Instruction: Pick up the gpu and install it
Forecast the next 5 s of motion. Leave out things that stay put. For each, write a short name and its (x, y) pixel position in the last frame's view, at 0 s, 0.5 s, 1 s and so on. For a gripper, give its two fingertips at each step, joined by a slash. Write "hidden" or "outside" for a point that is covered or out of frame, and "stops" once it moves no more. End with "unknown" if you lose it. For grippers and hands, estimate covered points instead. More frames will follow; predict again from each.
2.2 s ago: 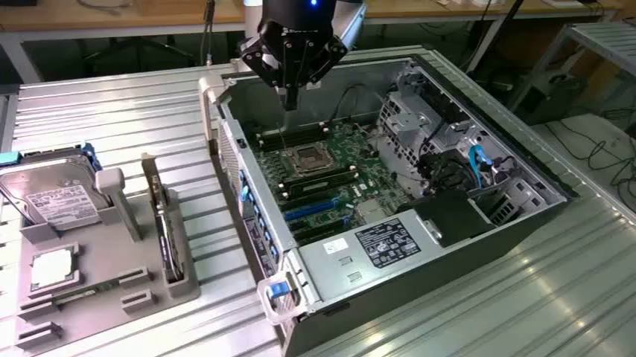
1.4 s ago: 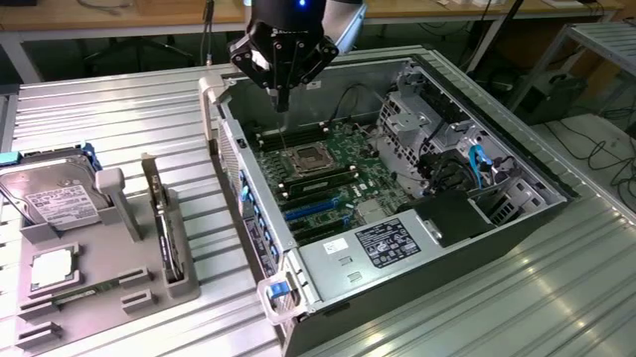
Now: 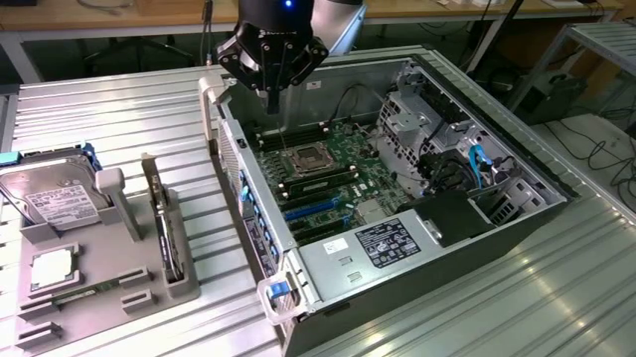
gripper: (271, 109)/(271, 109) (268, 110)/(268, 110) (266, 110)/(266, 111) (264, 111)/(264, 111) (262, 111)/(261, 111) (260, 112)/(259, 112) (257, 112)/(256, 112) (253, 113)/(253, 113) (249, 114)/(249, 114) (246, 115)/(245, 115) (243, 115)/(243, 115)

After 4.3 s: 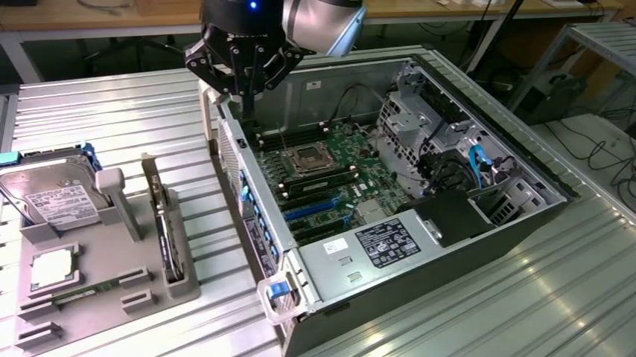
gripper: (247, 114)/(247, 114) (244, 115)/(244, 115) (241, 115)/(241, 116) (238, 116)/(237, 116) (233, 117)/(232, 117) (228, 118)/(227, 118) (223, 119)/(223, 119) (218, 120)/(218, 120) (214, 121)/(213, 121) (209, 122)/(209, 122) (204, 123)/(203, 123)

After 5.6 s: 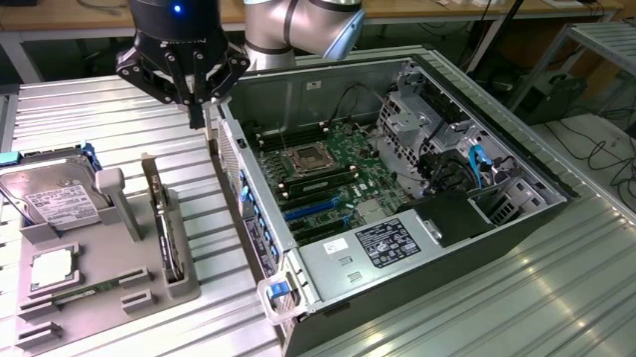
gripper: (198, 124)/(198, 124) (193, 125)/(193, 125) (188, 126)/(188, 126) (183, 127)/(183, 127) (178, 128)/(178, 128) (174, 129)/(174, 129) (170, 130)/(170, 130) (164, 131)/(164, 131) (159, 132)/(158, 132) (153, 133)/(153, 133) (147, 135)/(147, 135)

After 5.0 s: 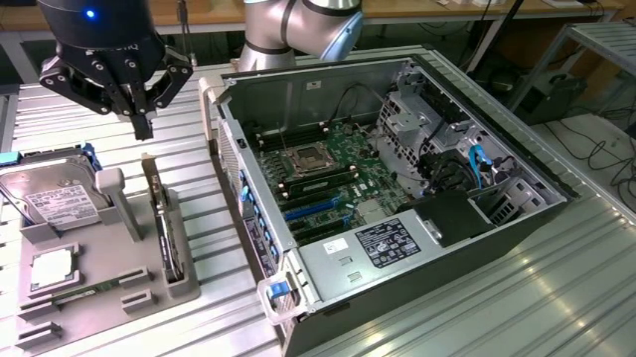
gripper: (147, 135)/(147, 135) (141, 136)/(140, 136) (134, 138)/(134, 138) (128, 139)/(127, 139) (124, 142)/(124, 142) (124, 148)/(124, 148) (124, 148)/(124, 148) (124, 148)/(124, 148) (125, 148)/(124, 148) (137, 146)/(111, 150) (147, 143)/(99, 150)

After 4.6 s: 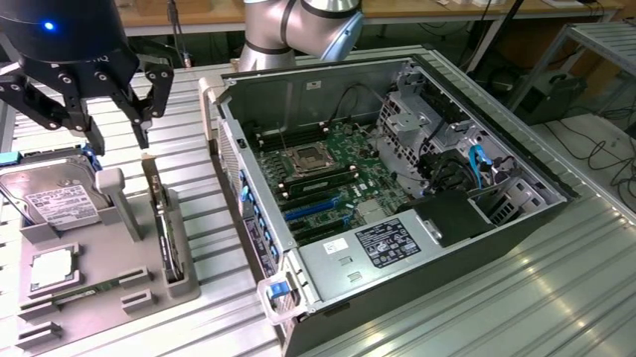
gripper: (138, 146)/(109, 150) (148, 143)/(97, 150) (151, 142)/(94, 150) (151, 143)/(94, 153) (152, 149)/(95, 160) (153, 150)/(96, 162) (155, 155)/(98, 166) (155, 157)/(99, 169) stops

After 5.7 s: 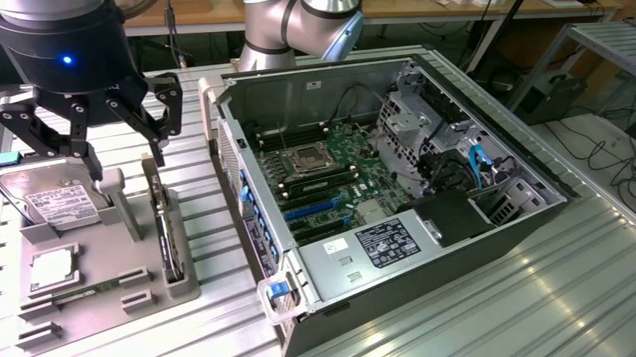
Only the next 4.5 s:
gripper: (158, 163)/(102, 175) (159, 165)/(103, 177) (160, 168)/(105, 180) (161, 172)/(107, 184) (162, 174)/(108, 186) (163, 177)/(109, 189) (163, 180)/(111, 192) (165, 183)/(112, 195) (166, 186)/(115, 198) (169, 188)/(118, 200)

